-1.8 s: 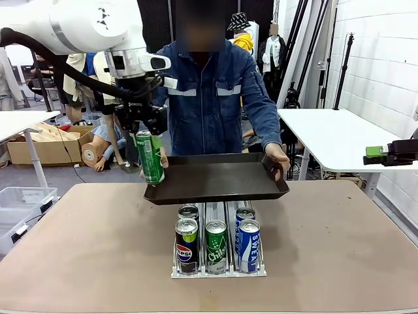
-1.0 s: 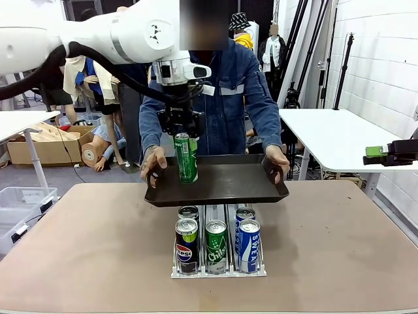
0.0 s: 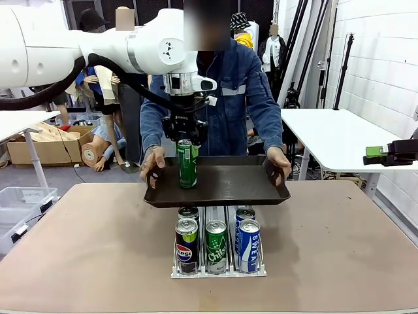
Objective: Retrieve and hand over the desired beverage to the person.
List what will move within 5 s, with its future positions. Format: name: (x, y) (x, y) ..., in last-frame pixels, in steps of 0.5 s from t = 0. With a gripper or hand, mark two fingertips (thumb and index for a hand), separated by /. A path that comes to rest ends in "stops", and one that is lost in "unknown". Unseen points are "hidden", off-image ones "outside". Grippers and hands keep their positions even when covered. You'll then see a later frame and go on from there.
green soda can: (187, 164) (187, 166) (187, 165) (188, 164) (188, 163) (189, 163) (190, 160) (191, 155) (194, 139) (197, 120) (197, 120)
black serving tray: (217, 181) (217, 182) (217, 182) (217, 181) (218, 180) (218, 179) (219, 176) (219, 172) (221, 155) (222, 135) (219, 133)
hand on the left: (162, 166)/(144, 179) (163, 168)/(144, 181) (164, 167)/(144, 180) (165, 166)/(145, 179) (166, 164)/(145, 178) (166, 163)/(146, 177) (167, 160)/(147, 174) (169, 156)/(148, 169) (174, 140)/(154, 153) (179, 121)/(161, 134) (175, 123)/(166, 133)
hand on the right: (274, 161)/(290, 171) (274, 162)/(290, 172) (274, 162)/(290, 172) (274, 161)/(290, 171) (274, 161)/(291, 170) (275, 160)/(292, 170) (275, 157)/(292, 167) (275, 154)/(291, 164) (272, 138)/(287, 149) (269, 119)/(283, 132) (259, 120)/(269, 131)
robot's left gripper: (193, 156)/(178, 152) (193, 158)/(178, 155) (195, 156)/(176, 152) (199, 144)/(175, 139) (195, 143)/(171, 138) (197, 142)/(172, 137) (197, 142)/(172, 137) (197, 142)/(172, 137) (193, 127)/(168, 125) (171, 100)/(144, 105) (138, 78)/(115, 96)

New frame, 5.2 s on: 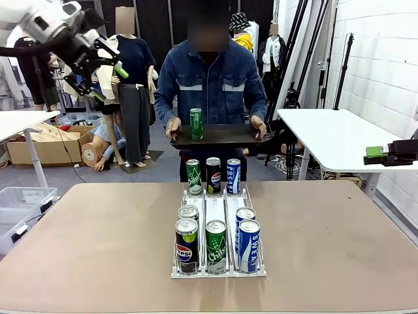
green soda can: (197, 124) (197, 141) (195, 146) stops
black serving tray: (218, 136) (215, 150) (213, 155) stops
blue Pocari Sweat can: (234, 177) (234, 177) (234, 177) (234, 177) (235, 172) (238, 147) (237, 132) (235, 120) (236, 121) (236, 121) (237, 137)
hand on the left: (174, 130)/(168, 137) (177, 149)/(171, 152) (177, 155)/(171, 157) (176, 154)/(170, 156) stops
hand on the right: (254, 124)/(263, 135) (250, 140)/(259, 151) (251, 148)/(263, 164) (230, 160)/(245, 175) (228, 162)/(243, 172) (231, 141)/(247, 146) (229, 127)/(246, 132) (227, 115)/(244, 121) (227, 116)/(244, 122) (227, 116)/(244, 122) (229, 132)/(246, 138)
robot's left gripper: (126, 78)/(106, 99) (87, 82)/(76, 110) (80, 117)/(73, 144) (80, 139)/(74, 162) (80, 149)/(76, 173) (79, 152)/(75, 175) (79, 151)/(75, 175) (79, 151)/(75, 175) (79, 151)/(75, 175) (80, 147)/(77, 171) (82, 145)/(79, 169)

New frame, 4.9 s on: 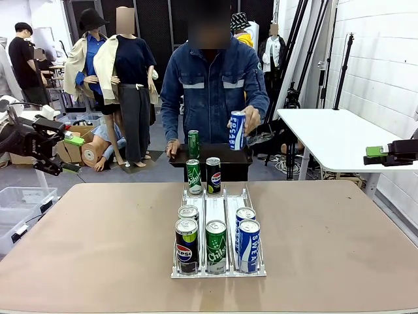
blue Pocari Sweat can: (237, 130) (236, 165) (234, 177) stops
hand on the right: (229, 125)/(246, 131) (229, 158)/(245, 164) (226, 169)/(242, 175) (236, 152)/(257, 163) (241, 144)/(248, 156) (242, 145)/(250, 157) (247, 141)/(254, 154) (251, 140)/(257, 153) (251, 141)/(259, 152) (251, 141)/(259, 152) outside
robot's right gripper: (363, 161)/(367, 152) (363, 161)/(367, 152) (363, 161)/(367, 152) (363, 161)/(366, 152) (356, 163)/(360, 153) (343, 167)/(346, 158) (322, 177)/(323, 171) (296, 179)/(292, 179) (285, 179)/(280, 184) (273, 179)/(266, 190) (266, 181)/(257, 197)

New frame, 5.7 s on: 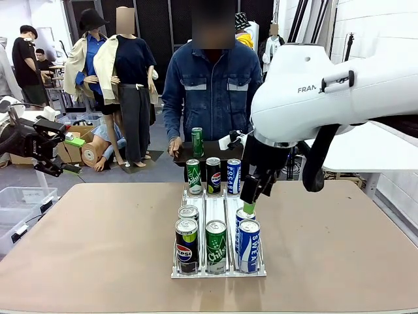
robot's right gripper: (265, 196)/(247, 212) (266, 201)/(244, 217) (264, 208)/(239, 222) (265, 216)/(239, 230) (265, 224)/(239, 237) (262, 230)/(236, 242) (263, 231)/(236, 244) (263, 231)/(236, 244) (262, 232)/(237, 244) (257, 236)/(241, 244) (257, 236)/(241, 244)

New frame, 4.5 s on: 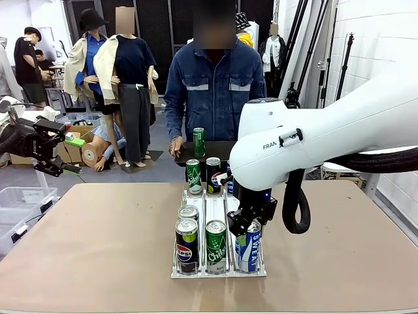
blue Pocari Sweat can: (249, 246) (249, 246) (249, 240) (248, 221) (245, 184) (266, 164) (301, 155) (327, 156) (336, 159) stops
blue Pocari Sweat can: (245, 232) (245, 232) (245, 233) (246, 237) (248, 246) stops
robot's right gripper: (257, 236)/(241, 244) (257, 236)/(241, 244) (257, 236)/(241, 244) (257, 213)/(240, 221) (253, 174)/(236, 181) (275, 153)/(259, 159) (311, 143)/(295, 148) (338, 143)/(323, 148) (347, 149)/(331, 154) stops

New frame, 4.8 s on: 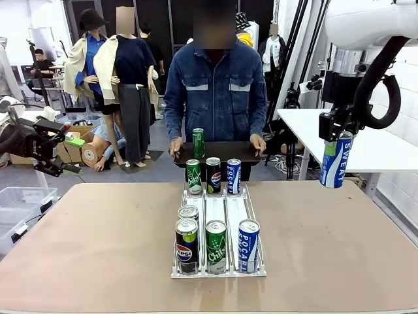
green soda can: (199, 143) (199, 142) (201, 130) (196, 139) (192, 148) (188, 156) (185, 164) (184, 164) (185, 164) stops
black serving tray: (217, 153) (218, 152) (221, 142) (219, 153) (217, 163) (216, 172) (214, 180) stops
blue Pocari Sweat can: (336, 160) (336, 160) (336, 160) (336, 160) (336, 160) (332, 159) (323, 159) (294, 148) (266, 145) (244, 151) (233, 157)
hand on the left: (177, 152)/(171, 155) (178, 149)/(172, 153) (180, 137)/(173, 143) (172, 147)/(164, 153) (164, 157)/(155, 164) (157, 166)/(147, 173) (153, 173)/(143, 181) stops
hand on the right: (255, 145)/(262, 154) (256, 143)/(263, 152) (261, 132)/(268, 141) (264, 140)/(274, 150) (268, 147)/(280, 159) (271, 154)/(285, 167) (272, 158)/(286, 172) (270, 158)/(286, 172) (273, 160)/(287, 173) (273, 161)/(287, 175) (275, 166)/(288, 177)
robot's right gripper: (346, 149)/(331, 154) (346, 149)/(331, 154) (346, 149)/(331, 154) (346, 149)/(331, 154) (346, 149)/(331, 154) (346, 149)/(331, 154) (331, 148)/(316, 153) (302, 135)/(288, 141) (272, 134)/(260, 140) (248, 140)/(235, 145) (240, 150)/(225, 155)

